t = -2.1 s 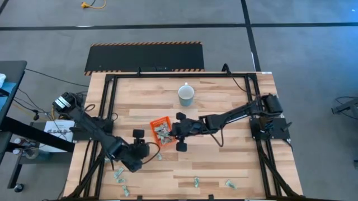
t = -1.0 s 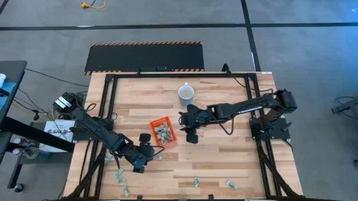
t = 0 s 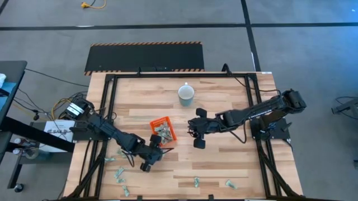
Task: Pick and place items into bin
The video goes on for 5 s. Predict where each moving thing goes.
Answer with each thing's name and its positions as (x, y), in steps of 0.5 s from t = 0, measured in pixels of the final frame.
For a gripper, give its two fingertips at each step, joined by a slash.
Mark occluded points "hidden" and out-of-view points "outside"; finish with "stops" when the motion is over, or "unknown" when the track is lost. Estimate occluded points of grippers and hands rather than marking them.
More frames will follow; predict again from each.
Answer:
orange plastic basket: (163, 131) (164, 130) (164, 129) (164, 129) (164, 129) (164, 128) (164, 128) (164, 126) stops
robot's left gripper: (161, 154)/(159, 160) (162, 158)/(159, 164) (164, 151)/(161, 157) (163, 150)/(160, 157) (163, 150)/(160, 156) (162, 152)/(161, 155) (162, 156)/(162, 156) (161, 134)/(161, 134) (165, 128)/(165, 128) (164, 123)/(163, 125) (162, 122)/(162, 127)
robot's right gripper: (188, 132)/(188, 128) (188, 132)/(188, 128) (188, 132)/(188, 127) (188, 132)/(188, 127) (188, 132)/(188, 127) (188, 132)/(188, 127) (189, 135)/(190, 130) (198, 140)/(198, 136) (199, 144)/(200, 140) (207, 156)/(208, 152) (226, 175)/(228, 171)

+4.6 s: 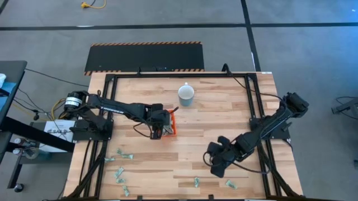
green wrapped candy: (231, 185) hidden (231, 185) (231, 185) (231, 185) hidden hidden (168, 121) (166, 122) hidden hidden
robot's left gripper: (164, 122)/(163, 126) (162, 122)/(162, 127) (163, 122)/(162, 127) (164, 122)/(163, 126) (164, 122)/(163, 126) (162, 120)/(162, 125) (159, 115)/(159, 120) (154, 112)/(154, 117) (154, 112)/(155, 118) (166, 125)/(166, 130) (180, 157)/(178, 162)
robot's right gripper: (210, 161)/(211, 156) (229, 177)/(231, 173) (236, 184)/(238, 181) (232, 189)/(234, 186) (234, 186)/(235, 185) (227, 170)/(227, 170) (196, 138)/(196, 138) (171, 126)/(171, 126) (168, 125)/(168, 123) (183, 124)/(183, 120) (208, 119)/(208, 116)

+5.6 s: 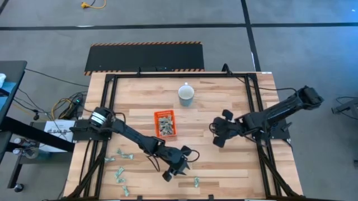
green wrapped candy: (196, 182) (196, 182) (197, 182) (197, 182) (197, 182) hidden hidden hidden (164, 128) stops
robot's left gripper: (190, 170)/(186, 175) (196, 178)/(191, 184) (198, 178)/(192, 184) (199, 176)/(193, 183) (200, 179)/(195, 184) (196, 180)/(196, 180) (187, 164)/(187, 164) (167, 132)/(167, 132) (162, 118)/(162, 118) (161, 116)/(161, 118) (152, 118)/(152, 123)

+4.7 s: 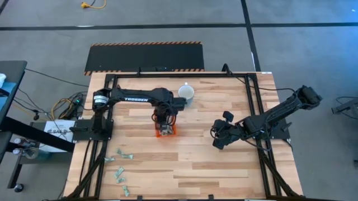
green wrapped candy: (128, 156) (128, 156) hidden hidden hidden hidden hidden hidden hidden hidden (164, 126)
robot's left gripper: (159, 116)/(159, 121) (150, 117)/(150, 122) (142, 134)/(142, 139) (129, 151)/(130, 155) (131, 155)/(131, 159) (130, 154)/(130, 159) (130, 153)/(130, 157) (134, 155)/(134, 155) (155, 140)/(155, 140) (165, 129)/(165, 129) (166, 126)/(166, 126)
robot's right gripper: (211, 130)/(212, 127) (211, 130)/(212, 127) (210, 128)/(211, 125) (208, 124)/(209, 121) stops

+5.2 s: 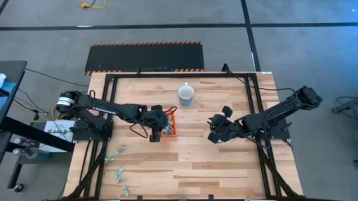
robot's left gripper: (166, 126)/(166, 128) (152, 127)/(152, 130) (139, 127)/(140, 130) (134, 136)/(134, 139) (126, 147)/(127, 149) (122, 146)/(124, 148) (120, 145)/(122, 150) (122, 146)/(123, 152) (123, 148)/(123, 149) (145, 135)/(145, 135) (170, 123)/(170, 123)
robot's right gripper: (207, 122)/(208, 119) (201, 132)/(201, 130) (199, 126)/(199, 126) (212, 115)/(212, 115) stops

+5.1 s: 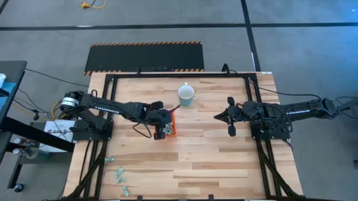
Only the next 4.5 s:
robot's left gripper: (168, 122)/(168, 122) (164, 124)/(164, 128) (142, 137)/(143, 141) (118, 152)/(118, 156) (110, 158)/(112, 163) (110, 155)/(111, 161) (111, 156)/(111, 161) (114, 159)/(114, 159) (148, 142)/(148, 142) (169, 121)/(169, 121)

